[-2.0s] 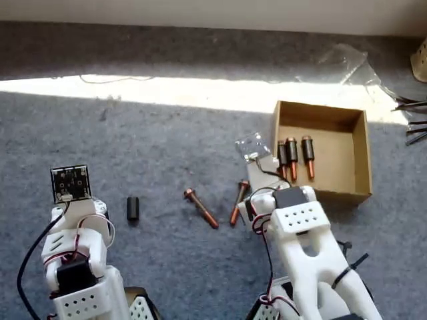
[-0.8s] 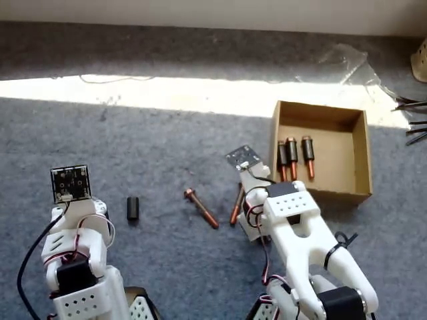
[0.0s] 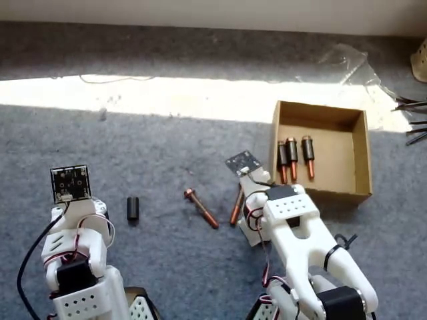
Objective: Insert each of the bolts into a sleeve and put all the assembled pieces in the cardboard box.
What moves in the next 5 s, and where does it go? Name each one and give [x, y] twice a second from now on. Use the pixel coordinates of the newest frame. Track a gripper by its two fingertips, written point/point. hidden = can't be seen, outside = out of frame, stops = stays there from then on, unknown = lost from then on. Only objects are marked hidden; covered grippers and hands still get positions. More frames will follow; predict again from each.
left gripper: [89, 202]/[93, 201] [89, 202]/[93, 201] [95, 201]/[99, 201] [101, 200]/[105, 200] [106, 197]/[110, 197] [113, 185]/[118, 185] [149, 171]/[155, 173] [172, 185]/[185, 184] [177, 191]/[191, 187] [181, 198]/[197, 189] [185, 203]/[202, 192]
right gripper: [260, 222]/[272, 216] [262, 222]/[272, 216] [258, 215]/[269, 209] [254, 207]/[266, 203] [253, 201]/[265, 197] [261, 197]/[272, 195] stops

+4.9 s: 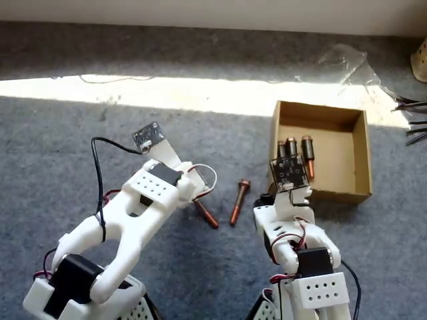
copper bolt: [201, 208] [204, 207] [204, 207] [202, 208] [200, 209] [196, 204] [179, 193] hidden [151, 138] [141, 138] [129, 137]
black sleeve: [266, 202] [266, 202] [266, 202] [266, 202] [266, 202] [266, 202] [266, 204] [262, 207] [251, 205] [221, 197] [200, 182]
left gripper: [185, 203]/[202, 191] [187, 203]/[204, 193] [190, 203]/[203, 194] [191, 201]/[200, 195] [189, 201]/[197, 195] [187, 195]/[195, 191] [174, 182]/[183, 181] [164, 158]/[173, 161] [154, 135]/[164, 138] [138, 125]/[149, 128] [124, 124]/[138, 126]
right gripper: [260, 200]/[272, 198] [260, 200]/[272, 198] [260, 200]/[272, 198] [260, 200]/[272, 198] [260, 200]/[272, 198] [260, 200]/[272, 198] [260, 202]/[272, 200] [255, 205]/[267, 202] [243, 204]/[255, 200] [213, 196]/[225, 190] [191, 181]/[204, 173]

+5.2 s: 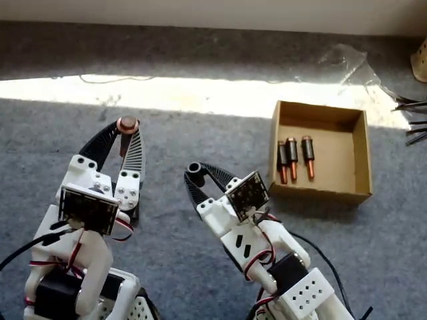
copper bolt: [126, 136] [129, 126] [136, 122] [146, 116] [157, 110] [167, 103] [174, 128] [181, 154] [183, 159] stops
black sleeve: [196, 175] [206, 174] [206, 178] [202, 182] [198, 185] [194, 189] stops
left gripper: [120, 123]/[135, 125] [122, 115]/[138, 116] [129, 112]/[147, 112] [137, 105]/[155, 104] [145, 96]/[163, 94] [152, 87]/[171, 84] [160, 113]/[178, 111] [168, 138]/[185, 137] [169, 145]/[187, 144] [171, 147]/[189, 146] [172, 147]/[190, 147]
right gripper: [187, 173]/[201, 165] [197, 173]/[212, 165] [197, 177]/[212, 170] [193, 181]/[208, 173] [188, 185]/[203, 177] [184, 189]/[199, 180] stops

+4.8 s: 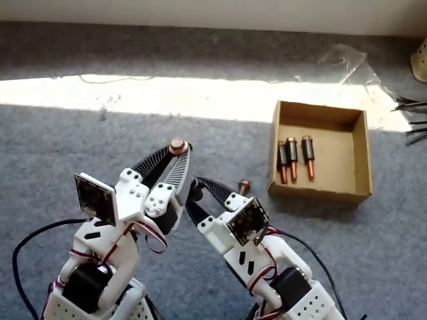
copper bolt: [185, 161] [186, 163] [188, 172] [191, 180] [193, 188] [193, 189] [210, 188] [231, 186] [248, 185] hidden hidden
black sleeve: [194, 189] [194, 189] [194, 191] [193, 191] [193, 191] [193, 191] [210, 189] [231, 186] [248, 184] hidden hidden
left gripper: [171, 147]/[189, 146] [173, 149]/[191, 148] [174, 159]/[192, 158] [178, 167]/[195, 166] [181, 165]/[203, 168] [173, 161]/[200, 164] [151, 159]/[171, 161] [127, 158]/[138, 158] [108, 160]/[112, 160] [113, 177]/[117, 177] [117, 194]/[121, 195]
right gripper: [184, 189]/[199, 180] [184, 189]/[199, 180] [184, 191]/[198, 181] [183, 192]/[199, 182] [184, 191]/[199, 182] [184, 191]/[199, 181] [201, 188]/[216, 179] [222, 183]/[238, 177] [247, 177]/[262, 172] [283, 160]/[297, 157] [319, 143]/[332, 141]

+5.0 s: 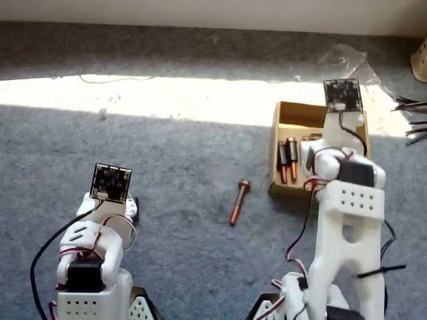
left gripper: [117, 194]/[121, 195] [117, 194]/[121, 195] [117, 194]/[121, 195] [111, 198]/[115, 198] [104, 201]/[108, 201] [96, 204]/[101, 204] [89, 207]/[93, 206] [86, 208]/[90, 207] [87, 208]/[91, 207] [82, 210]/[86, 209] [70, 215]/[74, 213]
right gripper: [319, 143]/[332, 141] [316, 148]/[330, 147] [314, 153]/[329, 153] [277, 158]/[291, 156] [240, 163]/[253, 159] [204, 170]/[217, 165] [176, 186]/[191, 183] [164, 200]/[180, 198] [159, 206]/[176, 204] [153, 207]/[170, 204] [148, 207]/[166, 205]

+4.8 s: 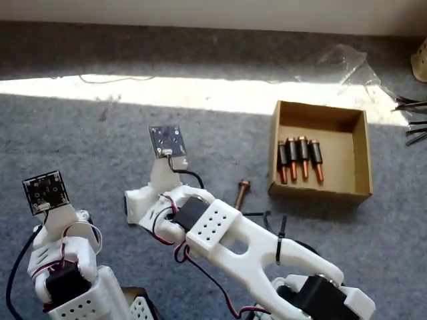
black sleeve: [133, 209] hidden hidden [133, 209] hidden hidden hidden hidden hidden hidden [209, 197]
left gripper: [75, 213]/[79, 211] [63, 218]/[67, 216] [53, 223]/[57, 220] stops
right gripper: [151, 207]/[169, 205] [144, 207]/[161, 206] [137, 206]/[154, 206] [134, 198]/[154, 199] [128, 199]/[149, 199] [125, 204]/[145, 204] [126, 208]/[143, 208] [128, 210]/[140, 211] [135, 207]/[147, 208] [167, 197]/[179, 196] [204, 199]/[215, 193]

